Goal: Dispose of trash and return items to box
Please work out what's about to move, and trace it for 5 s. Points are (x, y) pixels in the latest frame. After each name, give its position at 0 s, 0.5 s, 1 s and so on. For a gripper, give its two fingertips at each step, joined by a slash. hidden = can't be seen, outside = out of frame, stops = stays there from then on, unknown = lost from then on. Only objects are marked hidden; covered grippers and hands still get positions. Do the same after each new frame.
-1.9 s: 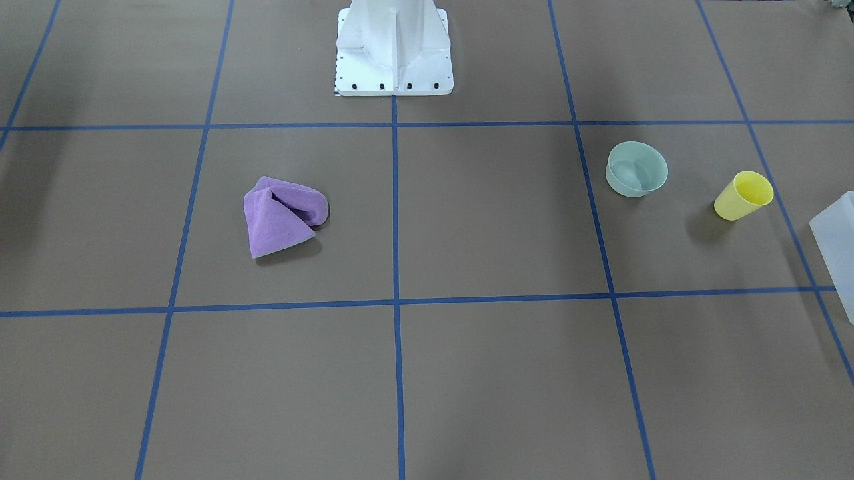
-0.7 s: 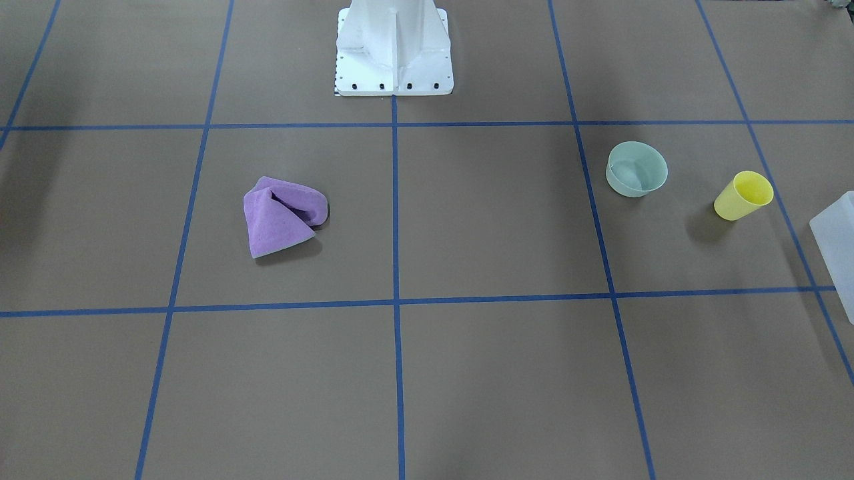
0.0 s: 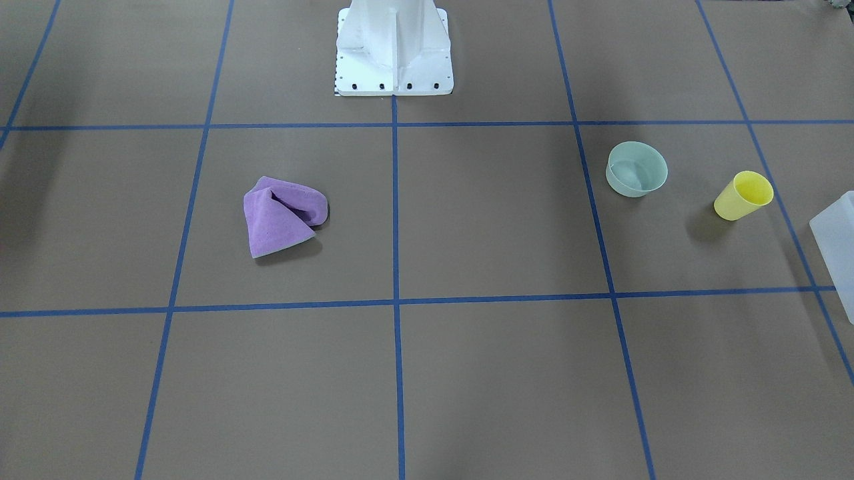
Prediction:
yellow cup: (743, 196) (743, 196) (743, 196) (743, 196) (743, 196) (743, 196) (743, 196) (743, 196) (751, 195) (762, 193) hidden
robot's left gripper: outside outside outside outside/(836, 180) (851, 216)/(801, 200) (810, 218)/(765, 202) (795, 206)/(760, 193) (778, 203)/(766, 198) (767, 198)/(766, 198) (800, 198)/(799, 198) outside

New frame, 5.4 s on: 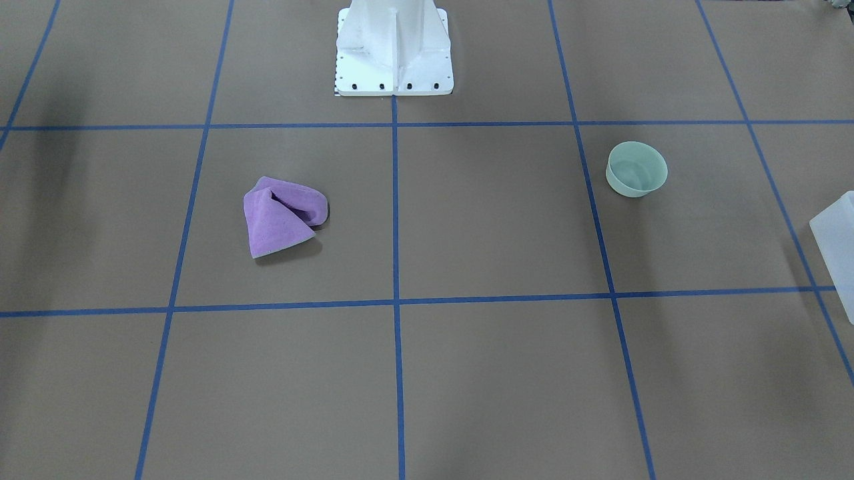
robot's left gripper: outside outside outside outside outside outside outside outside/(851, 209) (761, 197)/(718, 181) (684, 195)/(646, 181) (652, 193)/(646, 191)

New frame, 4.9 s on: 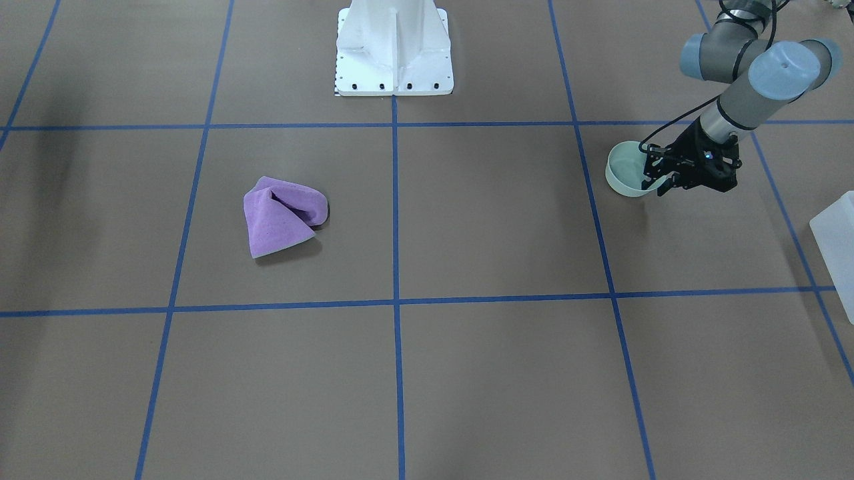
pale green bowl: (636, 169) (656, 176) (670, 181) hidden hidden hidden hidden hidden hidden hidden hidden
robot's left gripper: (657, 194)/(642, 188) (653, 190)/(651, 189) (733, 194)/(732, 193) outside outside outside outside outside outside outside outside
robot's right gripper: outside outside outside outside (57, 221)/outside (104, 227)/(48, 236) (114, 227)/(59, 236) (130, 223)/(77, 231) (183, 208)/(133, 214) (244, 178)/(195, 179) (285, 170)/(237, 171)

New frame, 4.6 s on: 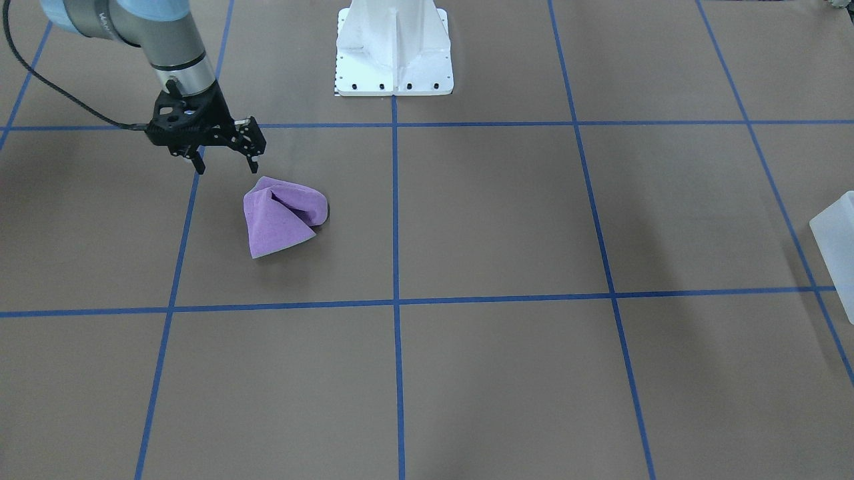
purple cloth: (283, 216) (283, 216) (283, 216) (283, 216) (283, 216) (283, 216) (283, 216) (269, 220) (236, 229) (164, 227) (38, 210)
robot's right gripper: (254, 173)/(206, 174) (286, 172)/(238, 172) (283, 182)/(247, 181) (265, 189)/(263, 189) (277, 192)/(247, 191) (294, 200)/(244, 197) (291, 205)/(252, 202) (270, 200)/(265, 200) (236, 199)/(235, 199) (125, 213)/(124, 213) outside

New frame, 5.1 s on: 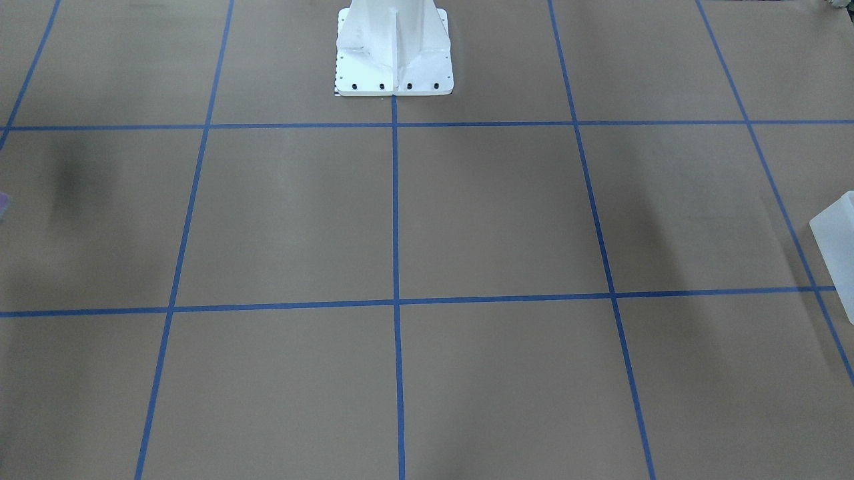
robot's left gripper: outside outside outside outside outside outside outside/(849, 177) outside outside stops

